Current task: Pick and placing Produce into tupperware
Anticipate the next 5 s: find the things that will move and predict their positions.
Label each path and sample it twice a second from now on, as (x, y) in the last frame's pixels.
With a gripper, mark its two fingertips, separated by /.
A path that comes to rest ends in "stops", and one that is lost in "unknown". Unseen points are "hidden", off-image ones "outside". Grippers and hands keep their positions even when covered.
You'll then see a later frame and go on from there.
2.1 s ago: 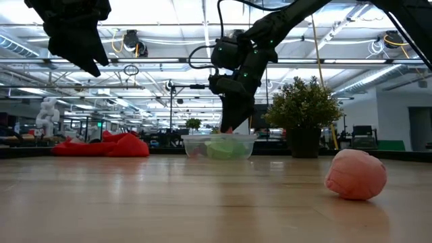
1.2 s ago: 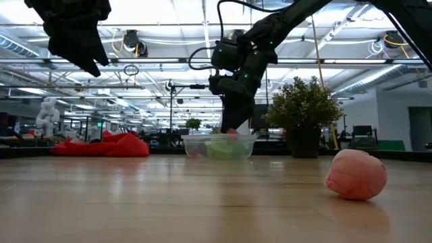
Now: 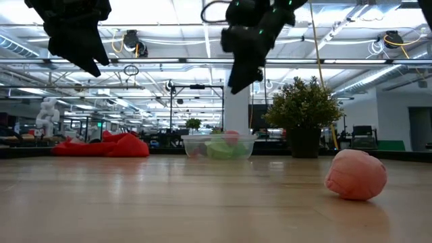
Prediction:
robot's right gripper: (228, 87)/(231, 93) (281, 46)/(280, 63) (399, 50)/(387, 78) outside outside outside outside outside outside outside outside

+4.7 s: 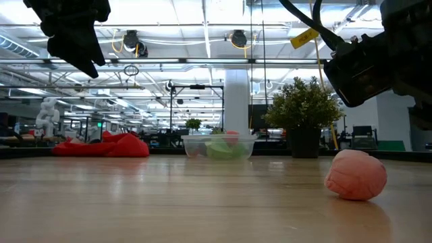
red toy strawberry: hidden hidden (424, 176) (378, 147) (283, 102) (238, 90) (216, 123) (212, 130) (211, 129) (209, 130) (208, 138)
robot's left gripper: (97, 77)/(103, 66) (97, 77)/(103, 66) (97, 77)/(103, 66) (97, 77)/(103, 66) (97, 77)/(103, 66) (97, 77)/(104, 66) (104, 73)/(111, 62) stops
robot's right gripper: outside outside outside (388, 139)/(391, 147) (277, 91)/(281, 99) (230, 84)/(233, 89) (215, 125)/(218, 128) (203, 126)/(207, 131) (206, 126)/(209, 132) (205, 123)/(208, 129) (206, 121)/(209, 127)

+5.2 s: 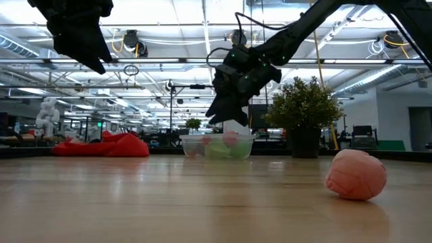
pink toy peach: (356, 175) (356, 175) (356, 175) (356, 175) (356, 175) (355, 175) (351, 173) (348, 172) (345, 170) (343, 169) (331, 167)
robot's left gripper: (104, 73)/(110, 63) (119, 76)/(122, 62) (156, 56)/outside (225, 84)/(234, 34) (279, 118)/(314, 81) (300, 150)/(346, 124) (301, 168)/(347, 151) (302, 166)/(345, 150) (312, 179)/(360, 163) (309, 181)/(357, 168) (311, 180)/(338, 175)
robot's right gripper: (205, 116)/(208, 122) (210, 8)/(209, 19) outside outside outside stops

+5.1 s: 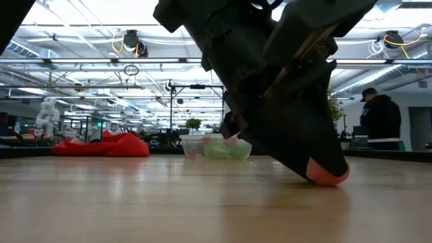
pink toy peach: (328, 167) (333, 167) (319, 140) (275, 113) (233, 84) (220, 82) (215, 100) (212, 117) (213, 128) (214, 135) (216, 136)
robot's left gripper: (313, 180)/(335, 176) (321, 178)/(340, 173) (313, 160)/(330, 155) (259, 130)/(268, 131) (226, 75)/(231, 75) (210, 94)/(214, 95) (211, 113)/(216, 111) (212, 118)/(216, 116) (218, 133)/(222, 131) (216, 137)/(221, 135) (216, 137)/(221, 134)

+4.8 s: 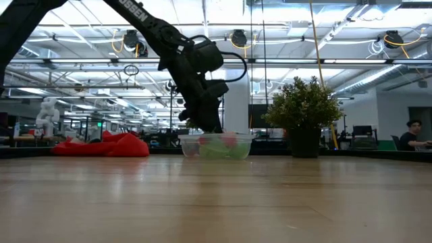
robot's left gripper: (216, 137)/(221, 134) (215, 137)/(221, 134) (215, 130)/(225, 124) (199, 52)/(207, 42) outside outside (55, 39)/(46, 10) (119, 83)/(115, 62) (133, 80)/(134, 68) (104, 75)/(103, 63) (102, 83)/(101, 70)
robot's right gripper: outside outside outside outside outside outside outside (378, 12)/(363, 25) (358, 33)/(347, 43) (351, 30)/(342, 39) (347, 39)/(338, 47)

